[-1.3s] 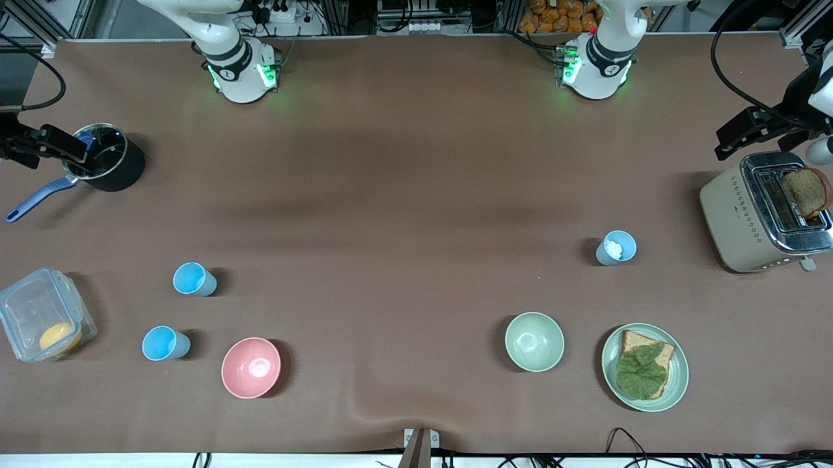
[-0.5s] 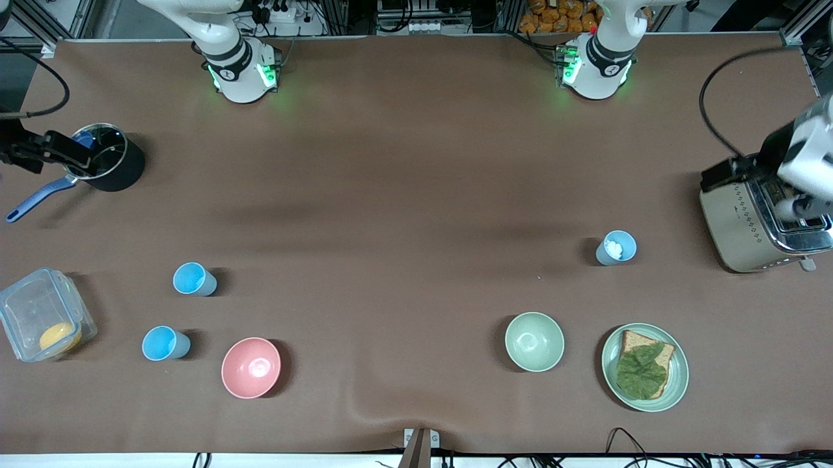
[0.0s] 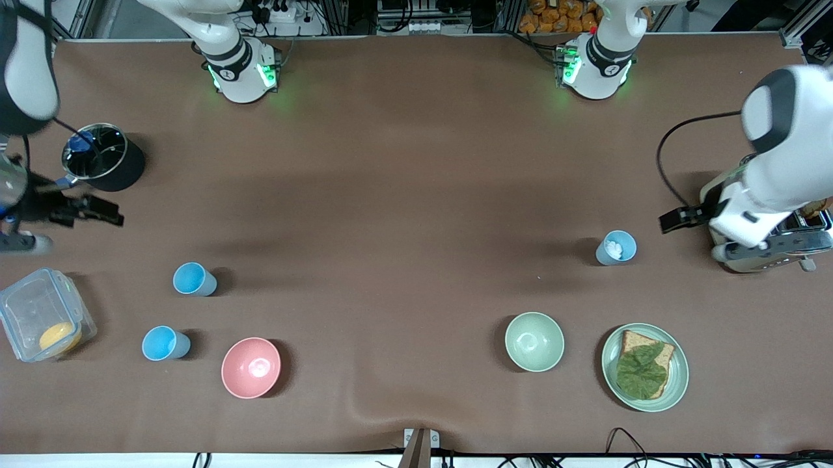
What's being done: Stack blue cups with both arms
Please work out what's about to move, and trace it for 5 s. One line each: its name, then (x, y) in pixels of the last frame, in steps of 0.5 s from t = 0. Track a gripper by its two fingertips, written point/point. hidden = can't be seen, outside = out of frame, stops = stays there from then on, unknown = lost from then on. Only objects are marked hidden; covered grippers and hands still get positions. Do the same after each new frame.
blue cup with white contents: (616, 248) (616, 248) (616, 248) (614, 248) (604, 245) (570, 238) (543, 233) (524, 230) (516, 231) (508, 231) (488, 230)
robot's left gripper: (666, 229)/(710, 222) (636, 237)/(673, 232) (620, 241)/(653, 237) (622, 243)/(638, 241) (626, 247)/(627, 247) (584, 237)/(585, 237) (555, 232)/(556, 232) (535, 228)/(536, 228) (526, 227)/(527, 227) (520, 229)/(522, 229) (509, 229)/(510, 229)
robot's right gripper: (75, 222)/(121, 220) (106, 274)/(147, 268) (137, 283)/(172, 275) (154, 282)/(187, 273) (171, 283)/(197, 276) (185, 281)/(187, 281) (185, 279)/(186, 279) (181, 278)/(183, 278) (183, 283)/(185, 283) (172, 293)/(173, 292) (169, 295)/(171, 294)

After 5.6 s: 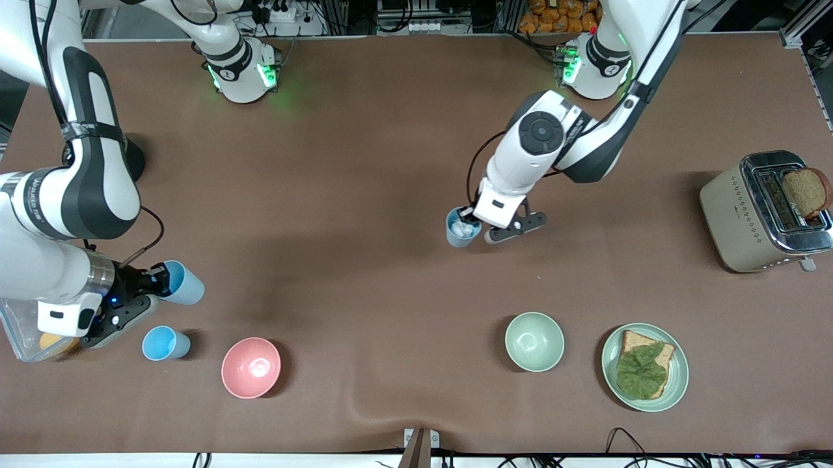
empty blue cup: (181, 282) (181, 282) (181, 282) (181, 282) (181, 282) (219, 277) (270, 269) (321, 253) (372, 237) (413, 225) (414, 226)
blue cup with white contents: (462, 227) (440, 227) (428, 228) (422, 232) (417, 236) stops
robot's left gripper: (474, 224)/(476, 224) (450, 224)/(451, 223) (439, 225)/(440, 224) (434, 228)/(435, 227) (419, 238)/(439, 229) (438, 228)/(472, 211) (540, 241)/(579, 223) (665, 231)/(711, 219) (697, 196)/(748, 186) (714, 178)/(768, 170) (712, 178)/(766, 171)
robot's right gripper: (167, 295)/(169, 294) (167, 295)/(168, 294) (167, 295)/(169, 294) (167, 295)/(169, 294) (167, 295)/(169, 294) (178, 294)/(179, 293) (266, 277)/(267, 276) (350, 238)/(351, 238) (393, 227)/(394, 227) (396, 226)/(398, 226) (400, 225)/(401, 225)

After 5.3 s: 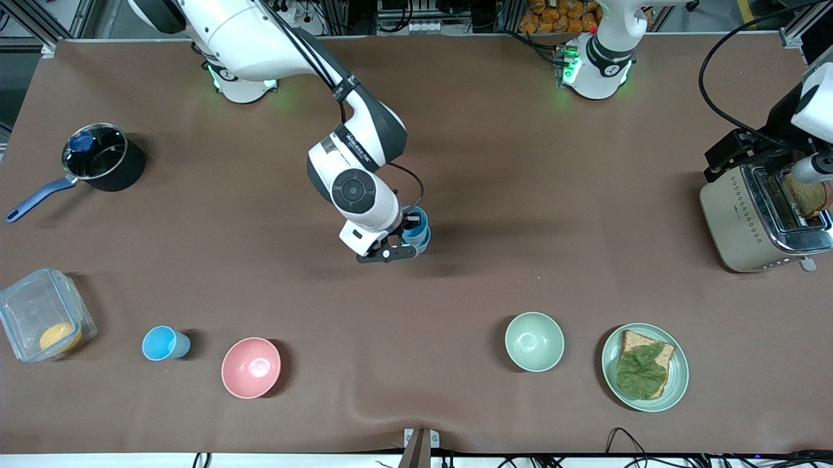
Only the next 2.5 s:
robot's left gripper: (710, 179)/(765, 172) (705, 182)/(759, 176) (706, 182)/(760, 176) (705, 180)/(759, 173) (700, 176)/(754, 169) (691, 174)/(745, 168)
robot's right gripper: (400, 227)/(401, 227) (399, 229)/(403, 229) (384, 235)/(415, 231) (327, 256)/(366, 253) (181, 269)/(222, 258) (80, 199)/(132, 194)

